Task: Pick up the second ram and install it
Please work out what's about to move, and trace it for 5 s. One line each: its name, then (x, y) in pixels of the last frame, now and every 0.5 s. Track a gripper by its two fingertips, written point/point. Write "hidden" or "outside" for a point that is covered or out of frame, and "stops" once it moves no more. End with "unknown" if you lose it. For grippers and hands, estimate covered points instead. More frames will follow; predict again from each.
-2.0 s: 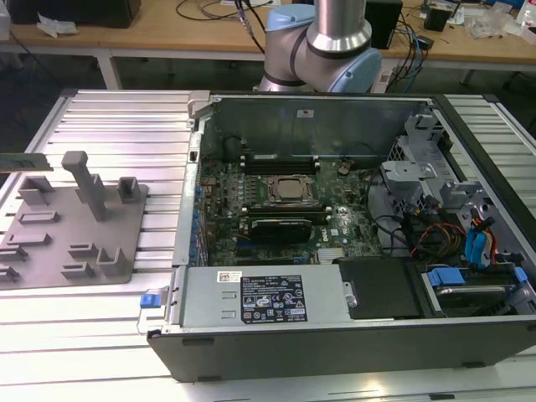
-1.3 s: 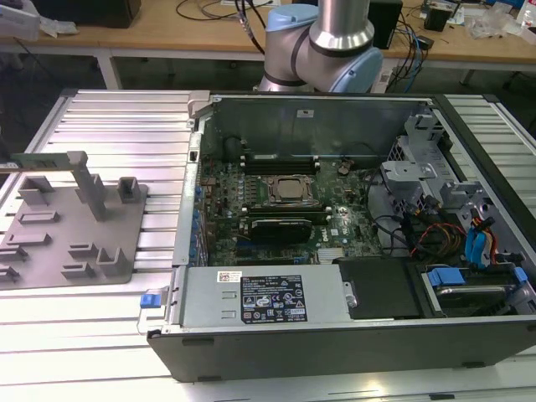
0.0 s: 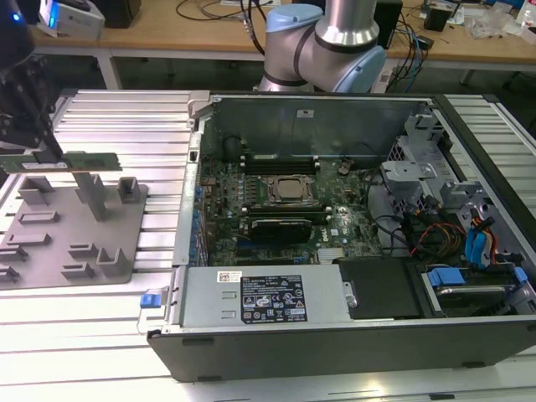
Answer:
green RAM stick: (59, 162) (75, 162) (91, 162) (106, 162) (128, 162) (150, 162) (172, 162) (192, 162) (217, 162) (237, 162) (258, 163)
gripper: (53, 171)/(53, 171) (69, 172)/(69, 172) (83, 172)/(83, 172) (102, 172)/(102, 172) (119, 172)/(119, 172) (141, 172)/(141, 172) (160, 172)/(160, 172) (183, 173)/(183, 173) (207, 173)/(207, 173) (226, 173)/(226, 173) (244, 173)/(244, 173)

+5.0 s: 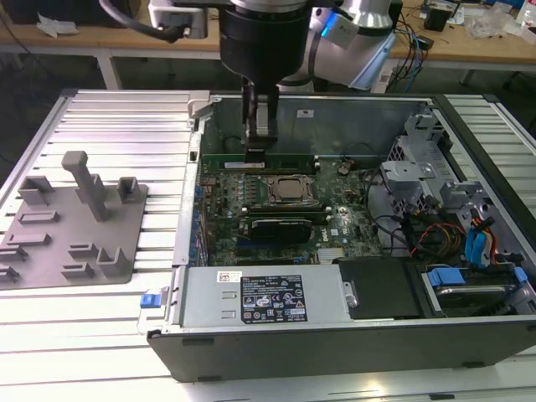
green RAM stick: (258, 163) (271, 163) (282, 164) (293, 166) (297, 165) (298, 164) (298, 165) (298, 163) stops
gripper: (244, 173)/(244, 173) (262, 173)/(262, 173) (274, 175)/(274, 175) (285, 177)/(285, 177) (287, 175)/(287, 175) (288, 173)/(288, 173) (288, 174)/(288, 174) (288, 172)/(288, 172) stops

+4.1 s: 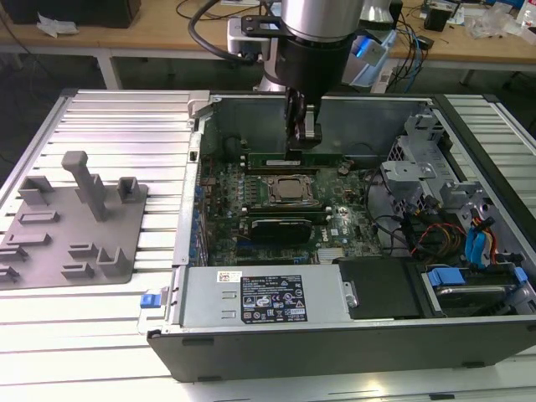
green RAM stick: (296, 161) (295, 161) (294, 161) (293, 161) (292, 162) (292, 162) (292, 162) (292, 167) (291, 173) (290, 178) (289, 183)
gripper: (286, 170)/(286, 170) (285, 170)/(285, 170) (284, 170)/(284, 170) (283, 169)/(283, 169) (283, 169)/(283, 169) (283, 169)/(283, 169) (283, 169)/(283, 169) (282, 173)/(282, 173) (281, 180)/(281, 180) (281, 185)/(281, 185) (280, 189)/(280, 189)

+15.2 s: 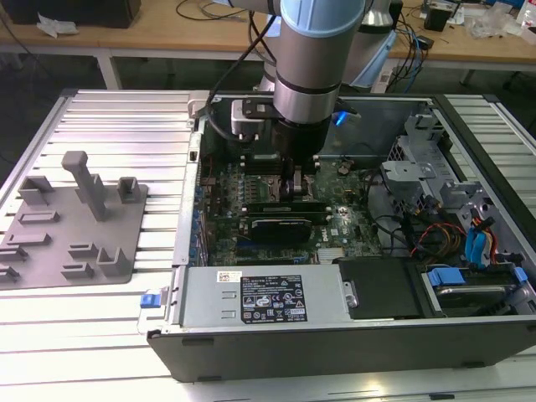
gripper: (279, 208)/(279, 212) (282, 205)/(282, 208) (283, 207)/(283, 207) (285, 207)/(285, 207) (287, 207)/(287, 207) (287, 207)/(287, 207) (287, 207)/(287, 207) (292, 207)/(292, 207) (312, 207)/(312, 207) stops

